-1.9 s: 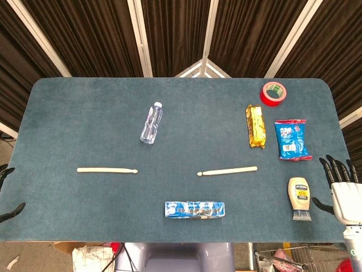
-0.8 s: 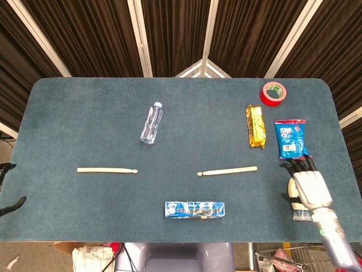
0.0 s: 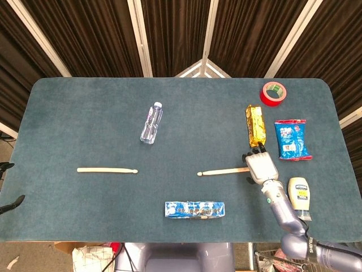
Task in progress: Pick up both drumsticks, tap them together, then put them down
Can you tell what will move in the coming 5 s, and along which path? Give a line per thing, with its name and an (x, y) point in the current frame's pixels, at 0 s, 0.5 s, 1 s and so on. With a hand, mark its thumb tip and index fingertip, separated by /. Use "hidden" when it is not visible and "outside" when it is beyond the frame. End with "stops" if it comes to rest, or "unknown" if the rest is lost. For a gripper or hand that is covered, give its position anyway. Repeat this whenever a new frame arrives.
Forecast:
wooden drumstick: (227, 171) (227, 171) (227, 171) (227, 171) (227, 171) (227, 171) (227, 171) (227, 171) (226, 171) (223, 170) (220, 169)
right robot hand: (247, 178)/(244, 161) (244, 176)/(240, 161) (246, 175)/(243, 162) (245, 174)/(242, 163) (239, 173)/(236, 164) (235, 173)/(232, 165) (235, 173)/(232, 166) (234, 173)/(232, 167) (234, 173)/(231, 167) (231, 173)/(229, 166) (228, 173)/(226, 166)

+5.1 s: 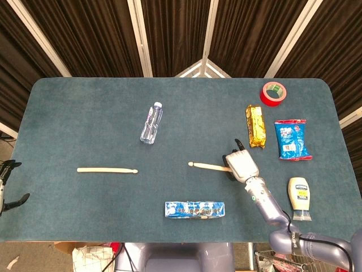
wooden drumstick: (107, 170) (107, 170) (107, 170) (107, 170) (107, 170) (107, 169) (107, 170) (107, 170) (105, 169) (102, 168) (102, 165)
wooden drumstick: (219, 168) (230, 151) (226, 151) (230, 148) (231, 147) (233, 147) (235, 147) (237, 146) stops
left robot hand: (29, 194)/(22, 164) (46, 181)/(45, 152) (70, 169)/(72, 151) (87, 172)/(89, 160) (89, 173)/(90, 167) (98, 171)/(98, 164) (100, 171)/(101, 166) (100, 172)/(99, 167) (97, 171)/(97, 166) (95, 170)/(95, 164) (95, 169)/(95, 162)
right robot hand: (227, 173)/(226, 166) (239, 158)/(239, 151) (235, 157)/(236, 150) (238, 155)/(239, 147) (239, 154)/(241, 147) (241, 154)/(242, 146) (243, 153)/(244, 146) (245, 153)/(246, 146) stops

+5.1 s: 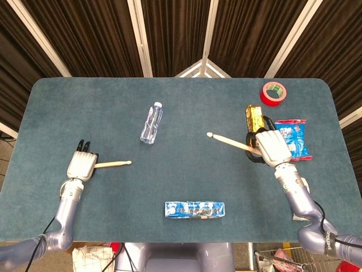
wooden drumstick: (102, 165) (102, 166) (102, 165) (102, 165) (102, 165) (102, 166) (101, 166) (101, 165) (102, 162) (105, 155) (112, 144)
wooden drumstick: (239, 145) (240, 144) (239, 145) (240, 144) (241, 144) (242, 143) (243, 143) (243, 143) (243, 142) (244, 140) (249, 134)
left robot hand: (95, 168)/(96, 162) (94, 169)/(96, 162) (93, 168)/(95, 162) (92, 168)/(94, 160) (95, 168)/(97, 161) (95, 168)/(97, 162) (95, 169)/(97, 162) (95, 168)/(97, 161) (96, 165)/(97, 158) (99, 158)/(100, 152) (108, 148)/(108, 141)
right robot hand: (247, 152)/(248, 144) (247, 151)/(249, 144) (247, 152)/(248, 144) (248, 151)/(249, 144) (248, 151)/(250, 143) (249, 150)/(251, 143) (250, 150)/(252, 143) (250, 150)/(252, 143) (250, 149)/(252, 142) (251, 147)/(253, 139) (255, 141)/(257, 134)

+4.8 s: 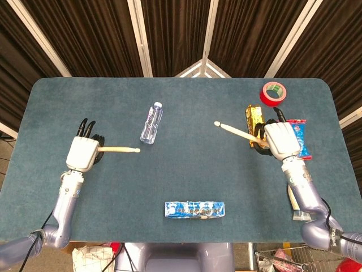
wooden drumstick: (107, 149) (119, 138) (140, 137) (152, 138) (155, 142) (157, 145) (157, 147) (148, 145) (119, 152) (95, 163) (96, 169)
wooden drumstick: (247, 136) (251, 130) (240, 123) (215, 124) (196, 138) (190, 142) (190, 142) (201, 139) (223, 148) (240, 163) (240, 168)
left robot hand: (102, 152)/(102, 146) (118, 141)/(115, 134) (140, 140)/(137, 133) (154, 142)/(151, 135) (158, 144)/(156, 139) (164, 147)/(160, 141) (165, 148)/(162, 142) (153, 147)/(150, 141) (118, 154)/(116, 148) (90, 165)/(89, 160) (90, 171)/(91, 164)
right robot hand: (254, 143)/(256, 136) (257, 137)/(260, 130) (245, 131)/(248, 124) (222, 131)/(225, 125) (204, 146)/(206, 139) (198, 150)/(199, 143) (198, 150)/(200, 143) (209, 147)/(211, 140) (232, 155)/(233, 148) (249, 168)/(249, 161) (249, 173)/(248, 166)

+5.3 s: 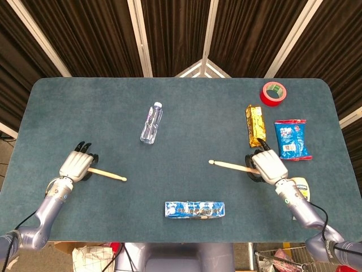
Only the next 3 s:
wooden drumstick: (240, 168) (238, 169) (232, 177) stops
left robot hand: (92, 172)/(94, 163) (83, 164)/(89, 148) (66, 156)/(70, 138) (66, 158)/(70, 140) (58, 163)/(62, 142) (41, 182)/(40, 154) (32, 198)/(25, 167)
right robot hand: (248, 172)/(248, 165) (247, 174)/(246, 167) (240, 181)/(239, 174) (240, 181)/(237, 169) (250, 176)/(245, 152) (276, 182)/(274, 151) (295, 200)/(294, 166)

